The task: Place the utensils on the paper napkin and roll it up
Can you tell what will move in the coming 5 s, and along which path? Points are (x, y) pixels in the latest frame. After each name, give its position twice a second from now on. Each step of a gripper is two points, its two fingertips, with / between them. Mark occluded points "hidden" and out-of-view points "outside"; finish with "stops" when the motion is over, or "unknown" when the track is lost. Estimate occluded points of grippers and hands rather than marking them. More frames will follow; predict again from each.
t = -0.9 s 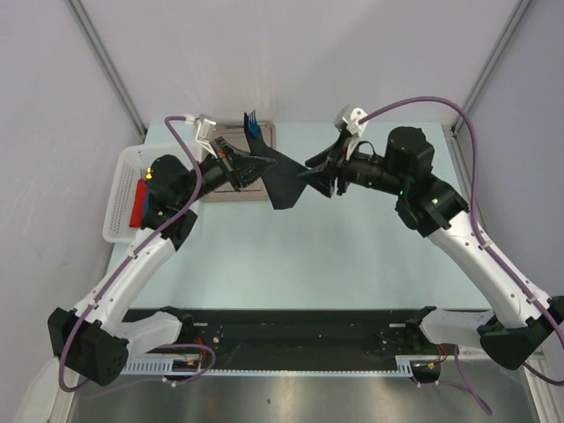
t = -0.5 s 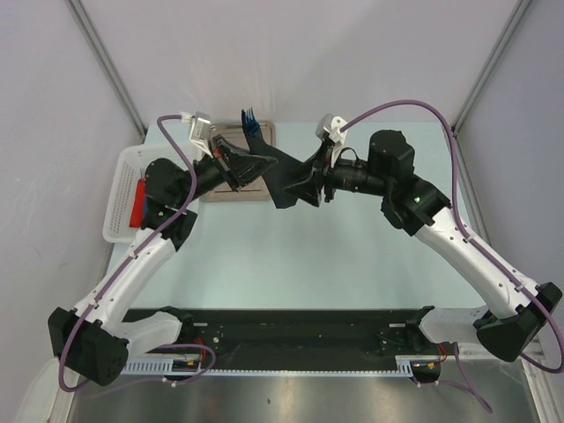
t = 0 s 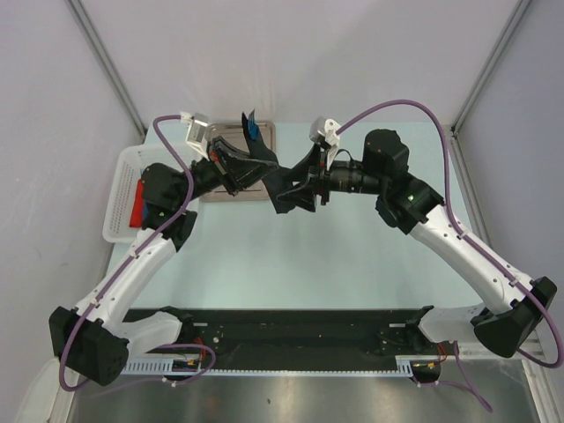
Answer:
black napkin with blue utensils: (271, 171) (270, 171) (270, 172) (272, 173) (274, 172) (274, 166) (274, 161) (258, 164) (224, 171) (189, 178) (178, 189)
robot's left gripper: (277, 162)/(277, 162) (278, 166)/(278, 166) (280, 167)/(280, 167) (284, 171)/(284, 171) (280, 163)/(280, 171) (266, 164)/(272, 170) (277, 167)/(277, 169) (275, 167)/(275, 167) (225, 169)/(225, 169) (177, 177)/(177, 177) (182, 201)/(182, 201)
robot's right gripper: (276, 196)/(281, 179) (274, 199)/(277, 182) (272, 200)/(277, 181) (272, 201)/(275, 189) (273, 194)/(273, 193) (274, 183)/(274, 182) (270, 182)/(270, 182) (268, 184)/(273, 178) (275, 171)/(292, 157) (274, 177)/(291, 165) (273, 176)/(291, 165)

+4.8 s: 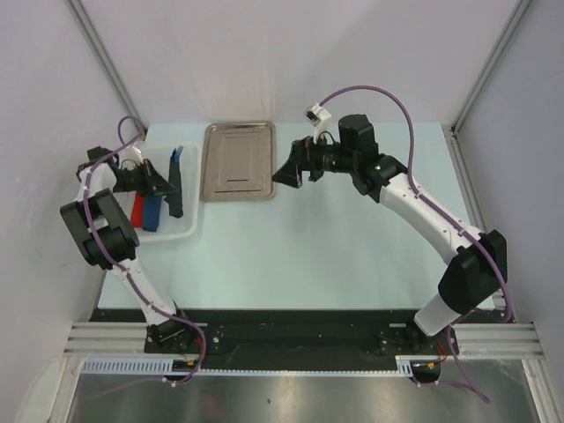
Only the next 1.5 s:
black napkin with blue utensils: (175, 185) (180, 194) (186, 203) (184, 204)
robot's left gripper: (177, 191)/(177, 191) (186, 207)/(186, 207) (188, 208)/(188, 208) (182, 209)/(187, 205)

